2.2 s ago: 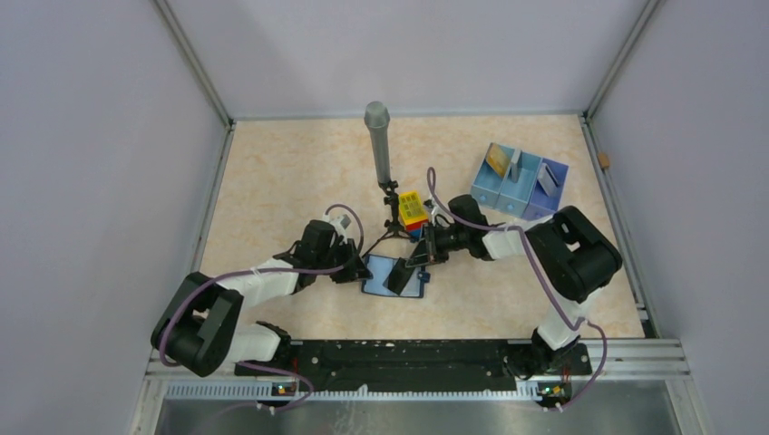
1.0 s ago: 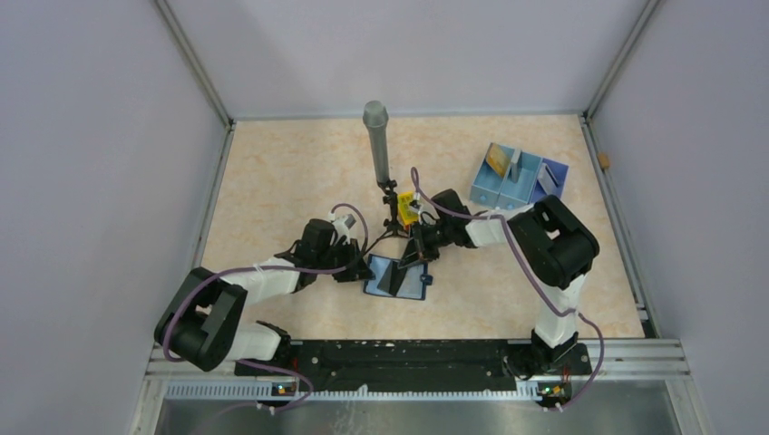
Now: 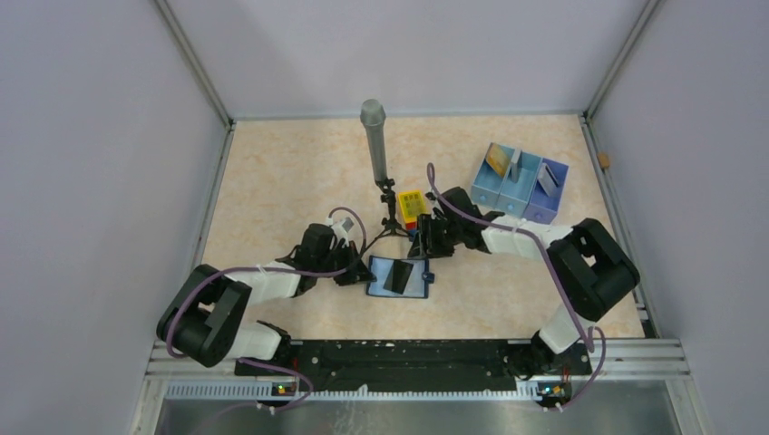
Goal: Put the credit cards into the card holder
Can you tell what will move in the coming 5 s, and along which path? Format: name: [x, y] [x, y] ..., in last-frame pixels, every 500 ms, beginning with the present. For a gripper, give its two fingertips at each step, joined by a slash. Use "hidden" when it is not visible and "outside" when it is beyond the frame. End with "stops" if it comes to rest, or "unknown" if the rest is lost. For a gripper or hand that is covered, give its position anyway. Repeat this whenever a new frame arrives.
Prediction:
robot's right gripper: [409, 257]/[421, 257] [406, 269]/[414, 270] [398, 264]/[406, 264] [398, 263]/[406, 264] [396, 271]/[404, 272] [403, 279]/[404, 279] [403, 279]/[403, 279] [400, 280]/[400, 280] [403, 282]/[403, 282] stops

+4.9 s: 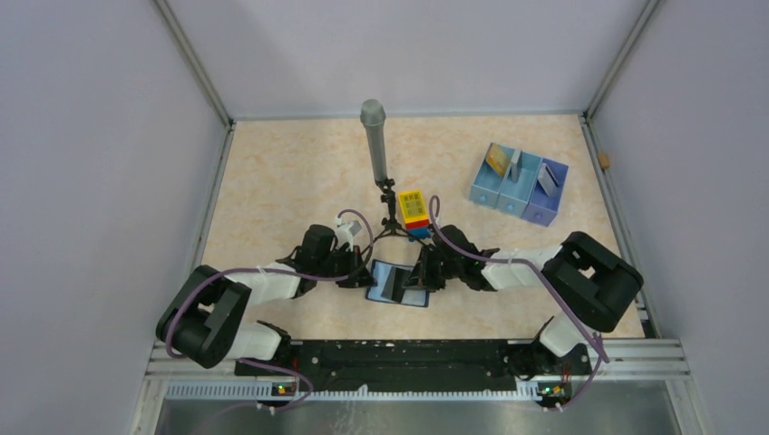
black credit card: [395, 284] [391, 284] [387, 285] [392, 285] [388, 284] [384, 283] [380, 281] stops
robot's left gripper: [376, 282]/[376, 282] [377, 284]/[377, 284] [378, 285]/[379, 285] [381, 285]/[381, 285] [380, 285]/[383, 285] [380, 286]/[384, 286] [380, 285]/[384, 284] [376, 284]/[385, 283] [346, 269]/[371, 267] [303, 220]/[332, 213] [283, 223]/[317, 218]
robot's right gripper: [405, 287]/[405, 287] [400, 286]/[400, 286] [394, 287]/[396, 287] [401, 285]/[410, 287] [395, 288]/[401, 289] [393, 288]/[396, 289] [390, 284]/[392, 284] [389, 281]/[396, 283] [429, 241]/[453, 244] [482, 179]/[509, 183] [505, 158]/[529, 163]

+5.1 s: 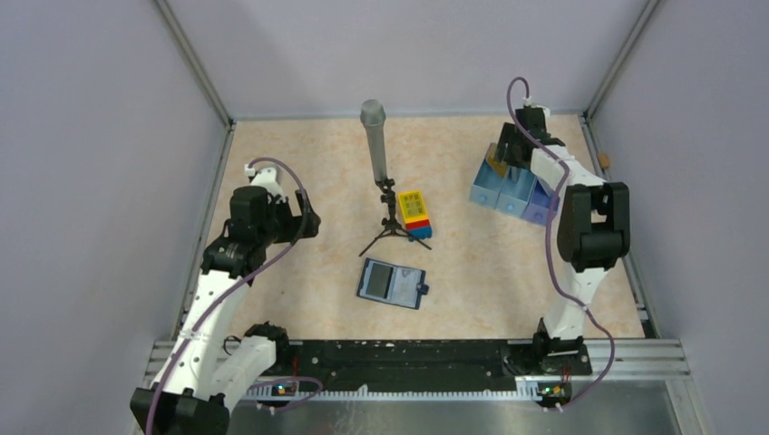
black credit card: hidden hidden hidden hidden hidden hidden hidden hidden [547, 177] [510, 196] [442, 233]
robot's left gripper: [284, 224]/[317, 219] [285, 224]/[319, 219] [286, 225]/[320, 220] [288, 225]/[321, 221] [288, 225]/[321, 221] [288, 225]/[321, 221] [289, 226]/[322, 222] [290, 226]/[323, 223] [293, 228]/[326, 226] [328, 232]/[355, 235] [388, 256]/[402, 265]
robot's right gripper: [502, 159]/[524, 164] [498, 155]/[518, 160] [503, 147]/[519, 152] [508, 150]/[525, 155] [502, 162]/[518, 166] [502, 160]/[517, 164] [508, 154]/[515, 156] [513, 151]/[516, 152] [526, 155]/[526, 155] [534, 166]/[534, 166] [447, 229]/[447, 229]

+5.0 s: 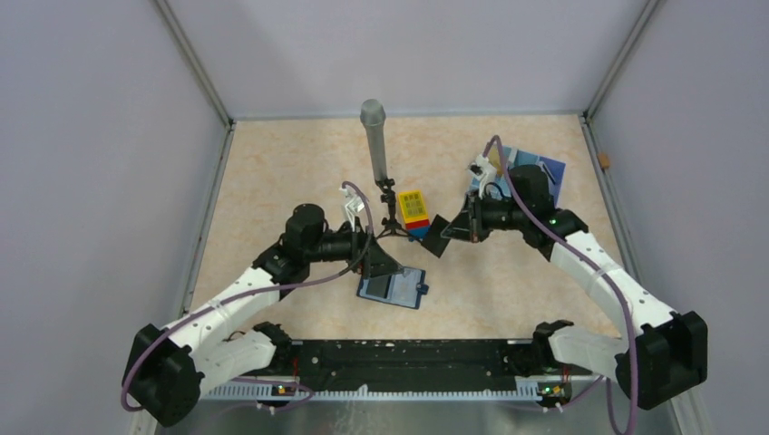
black credit card: [436, 236] [411, 258] [407, 263] [405, 267] [399, 273] [389, 274] [384, 275] [384, 280] [381, 282] [374, 272] [379, 278]
robot's left gripper: [390, 257]/[403, 267] [404, 272]/[407, 278] [407, 276]/[408, 278] [410, 280]/[410, 280] [405, 291]/[405, 291] [393, 287]/[393, 287] [388, 285]/[388, 285] [386, 286]/[386, 286] [380, 292]/[380, 292] [377, 279]/[377, 279] [382, 284]/[382, 284]
robot's right gripper: [442, 232]/[442, 232] [414, 254]/[414, 254] [410, 260]/[410, 260] [407, 263]/[407, 263] [402, 258]/[408, 253] [424, 271]/[439, 272] [417, 292]/[432, 293] [423, 287]/[430, 288] stops

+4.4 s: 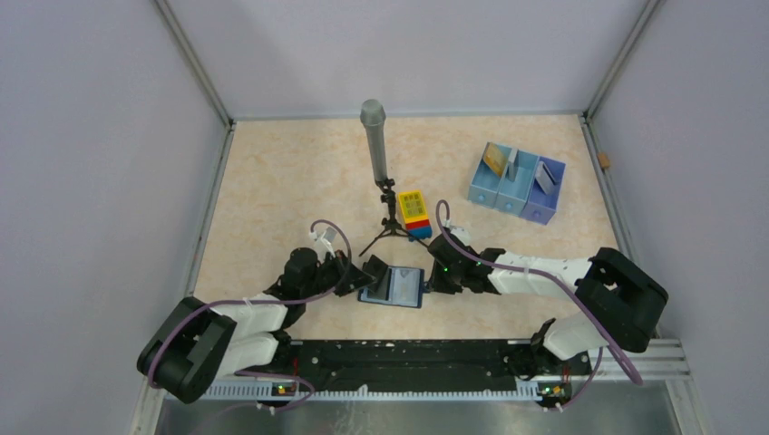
black credit card: [374, 272] [378, 278] [379, 279] [381, 281] [384, 281] [387, 281] [390, 279] [392, 277] stops
robot's left gripper: [376, 279]/[376, 279] [381, 284]/[381, 284] [383, 286]/[383, 286] [384, 289]/[384, 289] [388, 290]/[388, 290] [390, 287]/[390, 287] [396, 286]/[396, 286] [397, 285]/[397, 285] [398, 283]/[398, 283] stops

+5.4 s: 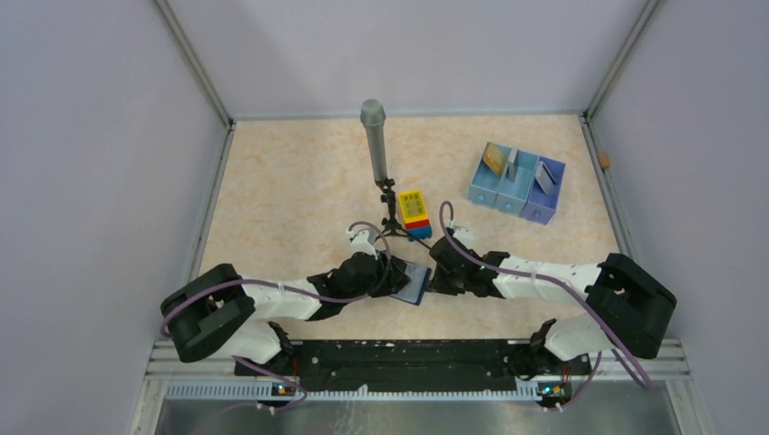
robot's left gripper: [394, 280]/[408, 278] [389, 278]/[410, 277] [386, 279]/[409, 279] [379, 274]/[403, 276] [380, 274]/[393, 277] [385, 276]/[389, 277] [392, 275]/[394, 276] [392, 277]/[394, 278] [391, 279]/[392, 279] [397, 282]/[398, 282] [396, 283]/[403, 285]

